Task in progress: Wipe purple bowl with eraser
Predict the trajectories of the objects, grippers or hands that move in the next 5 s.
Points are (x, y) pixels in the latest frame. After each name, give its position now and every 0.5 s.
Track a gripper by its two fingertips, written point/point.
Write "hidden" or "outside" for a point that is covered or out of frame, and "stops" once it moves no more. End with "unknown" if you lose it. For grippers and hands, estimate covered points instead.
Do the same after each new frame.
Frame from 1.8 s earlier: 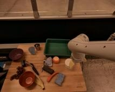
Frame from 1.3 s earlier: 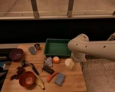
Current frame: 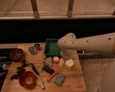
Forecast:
robot's right gripper: (61, 67)/(71, 59) (52, 69)/(59, 59) (46, 75)/(49, 60) (46, 76)/(49, 62) (41, 77)/(44, 65) (41, 79)/(46, 67) (43, 77)/(48, 66) (47, 75)/(54, 65) (47, 77)/(53, 67) (48, 76)/(51, 70) (49, 73)/(50, 72)

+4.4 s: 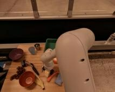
black eraser: (48, 70) (49, 69) (46, 71) (46, 66) (45, 61) (39, 58) (33, 56) (29, 54) (25, 52) (22, 51) (20, 51)
robot's right gripper: (47, 77)/(52, 69) (49, 73)/(50, 71) (49, 72)/(50, 71) (50, 67)/(50, 67) (49, 62)/(49, 61) (38, 57)/(39, 57) (35, 57)/(35, 56) (35, 56)/(35, 55) (28, 54)/(29, 53) (25, 52)/(25, 52) (27, 53)/(27, 52)

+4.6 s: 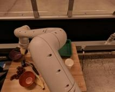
black eraser: (21, 50) (20, 51) (19, 51) (17, 52) (14, 53) (12, 54) (12, 53) (16, 51) (15, 51) (13, 50) (12, 51)
robot's right gripper: (25, 52)/(25, 52) (27, 53)/(27, 53) (23, 54)/(24, 53) (20, 54)/(20, 53) (18, 55)/(19, 54) (15, 55)/(15, 54) (15, 55)/(16, 54) (20, 53)/(20, 52) (21, 52)/(21, 52) (16, 51)/(16, 51) (14, 52)/(14, 52)

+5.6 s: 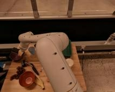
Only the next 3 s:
black eraser: (18, 52) (18, 51) (11, 51) (8, 54) (13, 54) (16, 52) (14, 51)
robot's right gripper: (21, 53)/(22, 53) (21, 52)/(21, 51) (15, 52)/(15, 51) (11, 56)/(12, 55) (18, 56)/(19, 55) (20, 53)/(20, 53) (17, 53)/(17, 52)

